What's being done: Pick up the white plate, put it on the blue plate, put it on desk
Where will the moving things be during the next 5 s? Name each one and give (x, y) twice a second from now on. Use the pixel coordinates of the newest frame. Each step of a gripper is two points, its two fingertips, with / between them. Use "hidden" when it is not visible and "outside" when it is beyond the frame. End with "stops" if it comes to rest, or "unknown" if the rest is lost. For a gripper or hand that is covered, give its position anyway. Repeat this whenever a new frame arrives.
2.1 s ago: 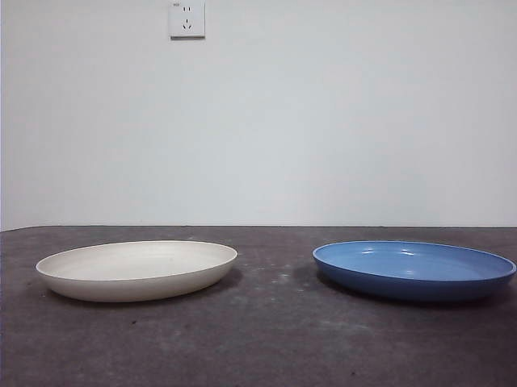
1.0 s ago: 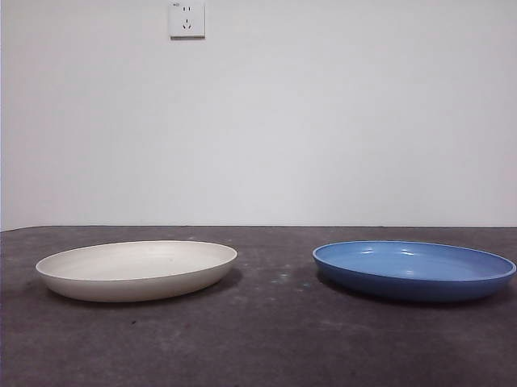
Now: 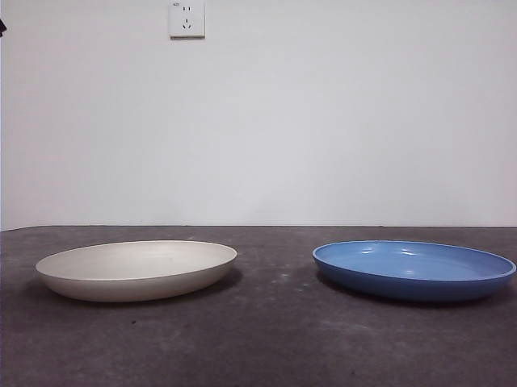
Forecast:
left gripper: (5, 31)/(0, 40) (7, 26)/(0, 54) outside (30, 7)/(0, 41) (57, 50)/(5, 83) (80, 135)/(17, 162) (89, 206)/(27, 224) (95, 250)/(35, 264) (86, 260)/(40, 270) (76, 265)/(46, 268) (64, 268)/(52, 268)

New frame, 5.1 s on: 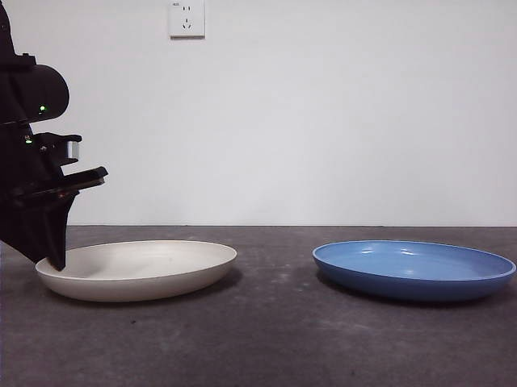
white plate: (137, 270) (141, 268) (164, 236) (221, 153) (319, 133) (387, 155) (411, 224) (411, 256) stops
left gripper: (61, 269)/(53, 268) (66, 262)/(59, 261) (90, 222)/(83, 220) (145, 151)/(139, 150) (232, 140)/(226, 141) (298, 161)/(293, 163) (319, 215)/(314, 218) (319, 241)/(313, 243) (323, 210)/(306, 216) (330, 149)/(293, 164) outside

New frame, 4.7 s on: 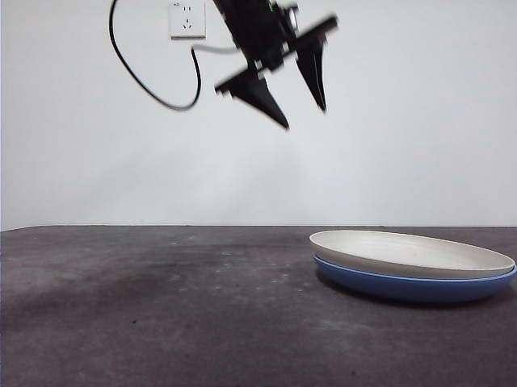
white plate: (412, 260) (412, 260) (412, 260) (412, 260) (412, 260) (412, 260) (412, 260) (411, 260) (408, 259) (399, 224) (357, 184)
blue plate: (414, 271) (414, 271) (414, 271) (414, 271) (414, 271) (414, 271) (414, 271) (414, 271) (412, 270) (402, 236) (359, 195)
left gripper: (324, 111)/(288, 128) outside outside outside (163, 15)/(128, 73) (163, 13)/(128, 72) (161, 7)/(127, 66) stops
right gripper: outside outside outside outside outside (488, 109)/(515, 124) (464, 208)/(515, 221) (473, 249)/(512, 254) (481, 265)/(500, 267) (475, 226)/(483, 228) (432, 187)/(439, 188)

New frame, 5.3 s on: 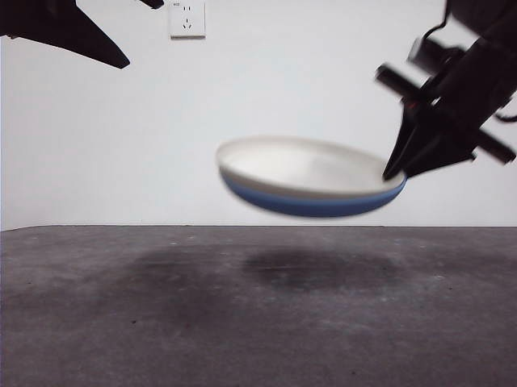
white plate: (310, 172) (296, 213) (286, 244) (282, 253) stops
blue plate: (313, 183) (299, 222) (290, 254) (285, 264) stops
left gripper: (160, 6)/(127, 65) (159, 6)/(126, 66) (159, 6)/(126, 66) (159, 6)/(126, 66) (159, 6)/(126, 66) (159, 6)/(126, 66) (157, 7)/(123, 68) (154, 9)/(119, 70) (146, 20)/(121, 63) (136, 38)/(130, 47) (120, 28)/(114, 37)
right gripper: (386, 179)/(393, 181) (369, 216)/(376, 219) (362, 247)/(369, 250) (353, 253)/(369, 258) (346, 221)/(374, 231) (363, 130)/(395, 146) (420, 58)/(452, 83) (450, 30)/(483, 60) (456, 33)/(479, 56) (464, 42)/(471, 48) (464, 42)/(471, 48)

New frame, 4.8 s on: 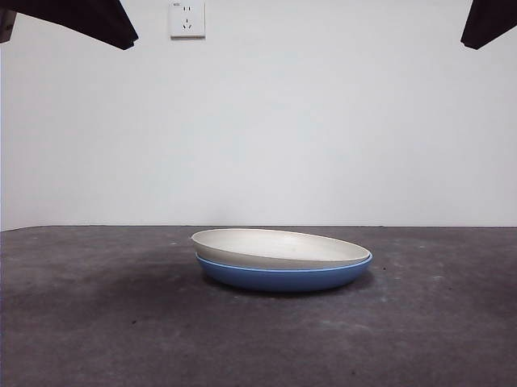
left gripper: (136, 38)/(130, 47) (101, 17)/(95, 25) outside outside outside outside outside outside outside outside outside
right gripper: (464, 42)/(471, 48) (464, 42)/(471, 48) (464, 42)/(471, 48) (464, 42)/(471, 48) (464, 42)/(471, 48) (464, 42)/(471, 48) (468, 35)/(475, 41) (484, 10)/(492, 15) outside outside outside

